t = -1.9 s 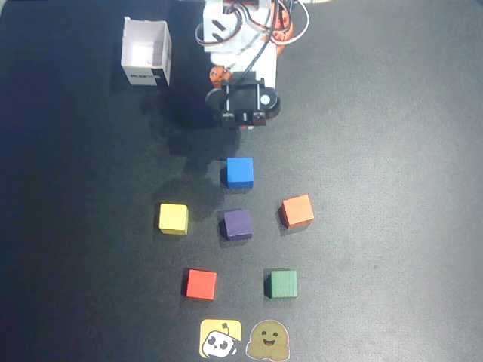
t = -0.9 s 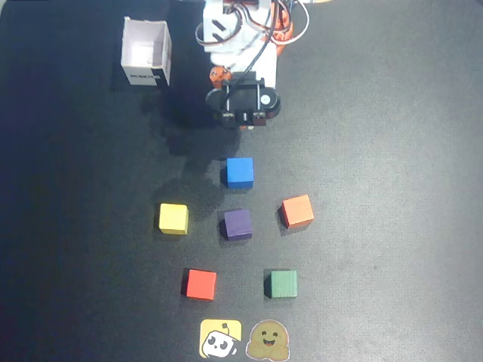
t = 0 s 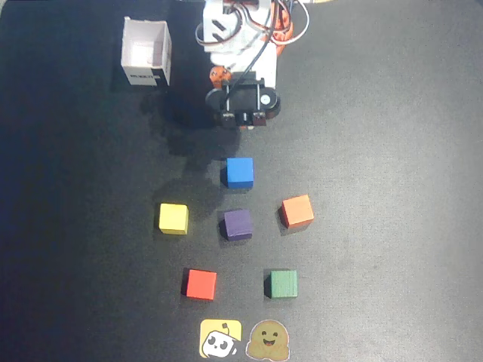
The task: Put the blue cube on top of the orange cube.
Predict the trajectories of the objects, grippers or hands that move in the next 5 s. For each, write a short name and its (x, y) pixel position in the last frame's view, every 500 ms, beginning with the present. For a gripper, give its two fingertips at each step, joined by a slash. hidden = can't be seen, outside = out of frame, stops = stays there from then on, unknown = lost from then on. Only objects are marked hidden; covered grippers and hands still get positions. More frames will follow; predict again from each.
gripper: (246, 125)/(246, 125) (246, 125)/(246, 125) (246, 125)/(246, 125) (246, 125)/(246, 125) (246, 125)/(245, 125) (246, 125)/(245, 125) (247, 125)/(246, 125) (245, 145)/(238, 144) (247, 172)/(232, 171) (251, 173)/(227, 170) (255, 172)/(232, 169)

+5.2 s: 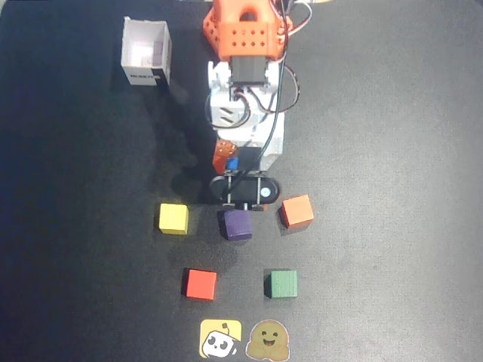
blue cube: (240, 173) (240, 173) (243, 173) (245, 173) (247, 170) (273, 183) (288, 194) (296, 204) (298, 206) stops
gripper: (257, 172)/(233, 170) (257, 173)/(234, 171) (257, 175)/(242, 174) (257, 172)/(242, 171) (258, 173)/(241, 171) (278, 185)/(262, 185) (307, 199)/(290, 200) (310, 206)/(293, 207) (313, 206)/(297, 207) stops

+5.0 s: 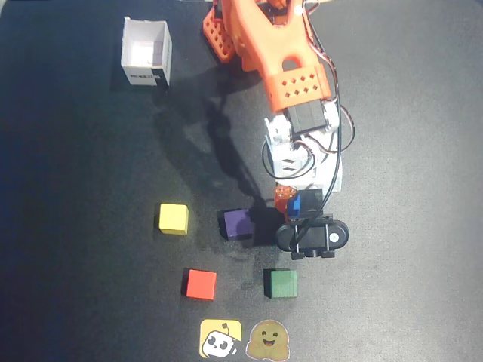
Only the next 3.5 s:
gripper: (315, 206)/(296, 206) (314, 207)/(286, 206) (321, 215)/(292, 215) (284, 201)/(277, 201) (268, 158)/(268, 158) (263, 132)/(263, 132) (262, 124)/(262, 124) (261, 124)/(260, 124)

